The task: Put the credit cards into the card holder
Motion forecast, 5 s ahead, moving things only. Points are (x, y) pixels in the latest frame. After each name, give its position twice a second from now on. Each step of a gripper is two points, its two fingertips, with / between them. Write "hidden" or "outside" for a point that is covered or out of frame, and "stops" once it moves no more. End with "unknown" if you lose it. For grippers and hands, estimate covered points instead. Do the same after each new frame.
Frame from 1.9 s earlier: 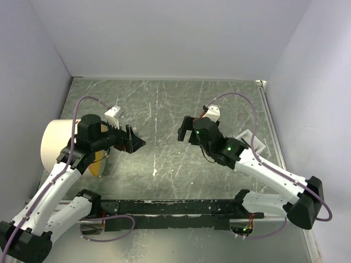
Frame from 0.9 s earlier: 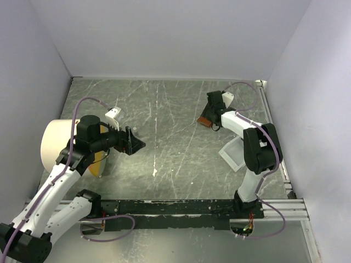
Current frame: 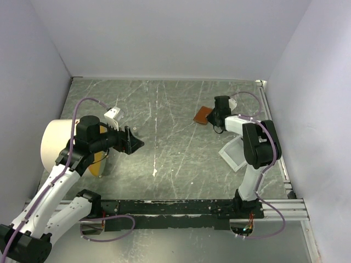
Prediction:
brown leather card holder: (203, 116) (206, 129) (202, 157) (190, 156) (187, 156) (183, 157) (175, 159) (169, 163) (166, 165) stops
robot's left gripper: (132, 137)/(143, 142) (132, 136)/(143, 142) (131, 136)/(142, 142) (128, 135)/(140, 140) (135, 136)/(145, 139) (157, 141)/(164, 144) (161, 157)/(167, 158) (162, 162)/(168, 162) (161, 162)/(167, 162) (159, 162)/(165, 163) (159, 164)/(162, 164)
robot's right gripper: (208, 118)/(208, 119) (210, 126)/(210, 127) (204, 153)/(205, 153) (179, 152)/(186, 150) (191, 150)/(196, 150) (189, 152)/(194, 152) (179, 155)/(183, 155) (170, 161)/(174, 162) stops

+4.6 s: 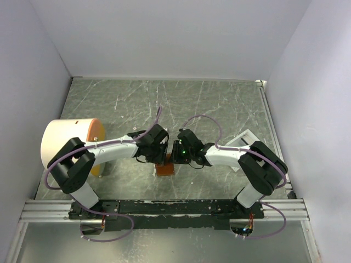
robot's left gripper: (158, 163)/(165, 164) (160, 164)/(161, 164) (158, 162)/(163, 163) (159, 162)/(163, 163) (161, 162)/(161, 162) (160, 161)/(160, 161) (167, 162)/(167, 162) (167, 163)/(167, 163) (167, 164)/(167, 164) (163, 161)/(165, 161) (161, 163)/(166, 165)

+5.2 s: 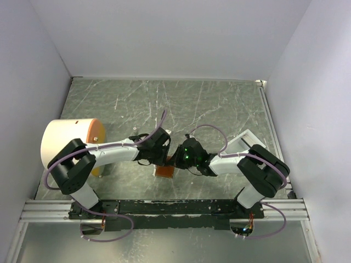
robot's left gripper: (161, 163)/(165, 165) (163, 163)/(163, 163) (157, 160)/(158, 160) (158, 162)/(163, 163) (161, 161)/(166, 163) (162, 164)/(168, 167) (162, 163)/(166, 165) (160, 161)/(160, 161) (160, 156)/(160, 156) (162, 156)/(162, 156) (164, 157)/(164, 157)
robot's right gripper: (167, 163)/(169, 164) (168, 164)/(169, 164) (167, 163)/(168, 164) (169, 164)/(170, 164) (170, 163)/(170, 163) (170, 163)/(170, 163) (170, 163)/(170, 163) (170, 163)/(171, 163) (173, 160)/(176, 161) (168, 166)/(177, 166) (164, 165)/(173, 166)

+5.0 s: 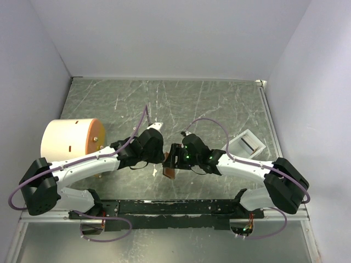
brown leather card holder: (169, 165) (169, 164) (169, 162) (169, 162) (169, 164) (167, 165) (164, 165) (161, 165) (161, 165) (163, 165) (164, 165)
robot's left gripper: (164, 157)/(164, 157) (161, 156)/(161, 156) (154, 161)/(154, 161) (151, 161)/(151, 161) (147, 162)/(147, 162) (146, 161)/(151, 162) (161, 161)/(162, 161) (161, 158)/(162, 158) (164, 159)/(166, 159) (170, 158)/(173, 158) (163, 147)/(165, 147)
robot's right gripper: (164, 165)/(173, 166) (171, 166)/(178, 166) (176, 163)/(180, 164) (183, 159)/(185, 160) (185, 167)/(187, 168) (181, 160)/(185, 161) (175, 161)/(179, 162) (174, 161)/(179, 161) (159, 166)/(165, 164) (165, 165)/(169, 164) (173, 168)/(176, 168)

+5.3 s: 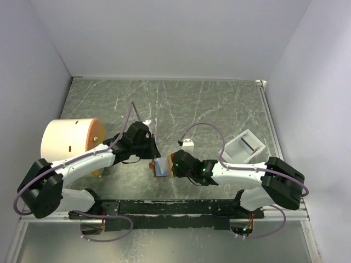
robot's left gripper: (159, 155)/(160, 155) (156, 165)/(156, 165) (157, 165)/(157, 165) (157, 166)/(157, 166) (156, 166)/(156, 166) (156, 167)/(156, 167) (159, 164)/(159, 164) (163, 161)/(163, 161) (164, 162)/(164, 162) stops
robot's right gripper: (172, 168)/(176, 168) (173, 169)/(177, 168) (173, 170)/(177, 169) (173, 170)/(176, 170) (171, 169)/(175, 168) (173, 168)/(176, 168) (172, 169)/(174, 169) (171, 169)/(174, 169) (172, 169)/(179, 169) (167, 162)/(178, 162) (170, 163)/(179, 162)

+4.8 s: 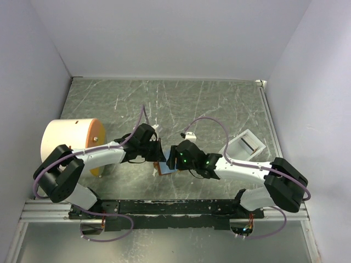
robot's left gripper: (165, 160)/(165, 160) (165, 160)/(165, 160) (163, 155)/(164, 155) (169, 161)/(169, 161) (172, 163)/(172, 163) (172, 163)/(172, 163) (174, 162)/(174, 162) (173, 163)/(173, 163) stops
robot's right gripper: (167, 162)/(178, 162) (175, 162)/(180, 162) (175, 162)/(175, 162) (174, 166)/(178, 166) (192, 143)/(202, 145) (221, 140)/(234, 147) (225, 139)/(232, 144) (219, 141)/(221, 143) (221, 135)/(225, 140) (229, 136)/(233, 142) (227, 139)/(228, 140)

